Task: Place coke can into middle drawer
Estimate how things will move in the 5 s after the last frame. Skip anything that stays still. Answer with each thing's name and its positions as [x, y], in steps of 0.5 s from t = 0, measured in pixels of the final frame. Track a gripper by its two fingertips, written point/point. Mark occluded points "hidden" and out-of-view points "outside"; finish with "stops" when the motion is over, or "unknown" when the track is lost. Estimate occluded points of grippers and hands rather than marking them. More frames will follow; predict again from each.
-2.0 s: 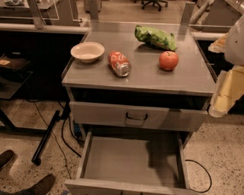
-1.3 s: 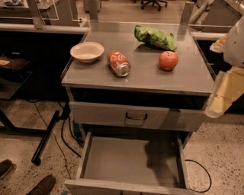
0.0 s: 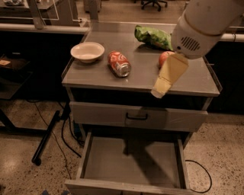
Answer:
gripper with yellow fingers: [156, 95]/[175, 42] [147, 85]/[165, 40] [133, 78]/[162, 40] [121, 72]/[161, 41] [118, 67]/[159, 40] [107, 66]/[149, 44] [99, 61]/[143, 41] [104, 58]/[145, 41] [108, 55]/[147, 40] [108, 58]/[146, 44] [107, 62]/[145, 48]

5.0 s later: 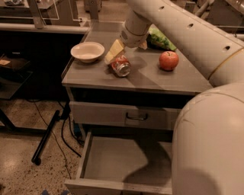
red coke can: [119, 64] [119, 64] [119, 64] [120, 63] [120, 63] [120, 64] [120, 65] [120, 68] [119, 72] [119, 73] [122, 80]
gripper with yellow fingers: [107, 62]/[145, 48] [104, 69]/[141, 54] [102, 75]/[138, 58] [108, 73]/[134, 60] [111, 73]/[132, 61] [112, 74]/[131, 62] [113, 75]/[131, 63] [112, 79]/[130, 66] [112, 84]/[130, 70] [112, 85]/[130, 72] [115, 93]/[132, 78]

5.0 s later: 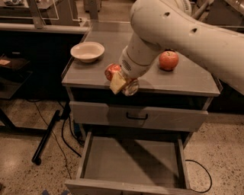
red coke can: [122, 80] [119, 96] [117, 106] [117, 114] [118, 130] [119, 141] [122, 146] [129, 157] [132, 161] [135, 165] [142, 170]
gripper with yellow fingers: [115, 93]/[132, 78] [111, 110]/[130, 94] [108, 120]/[128, 104] [108, 128]/[128, 112] [109, 142]/[129, 128] [110, 153]/[131, 140] [112, 157]/[135, 146] [119, 165]/[143, 158] [121, 168]/[145, 163] [125, 171]/[148, 168] [132, 174]/[155, 175]

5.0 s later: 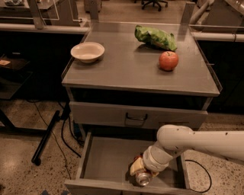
red coke can: [142, 170] [145, 171] [146, 171] [147, 170] [147, 167] [145, 165] [139, 165] [134, 167] [133, 167] [133, 169] [133, 170]
gripper with yellow fingers: [132, 174]/[155, 175] [135, 174]/[157, 176] [136, 174]/[158, 177] [137, 173]/[158, 176] [137, 169]/[157, 174] [135, 166]/[154, 172] [130, 166]/[149, 172] [125, 168]/[144, 173] [124, 169]/[143, 174] [124, 171]/[142, 176] [124, 171]/[142, 177]

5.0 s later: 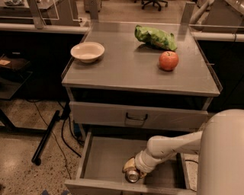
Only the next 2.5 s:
gripper with yellow fingers: [124, 171]/[142, 177] [124, 169]/[142, 174] [124, 168]/[142, 173] [124, 168]/[142, 173] [124, 168]/[143, 174] [119, 161]/[148, 175]

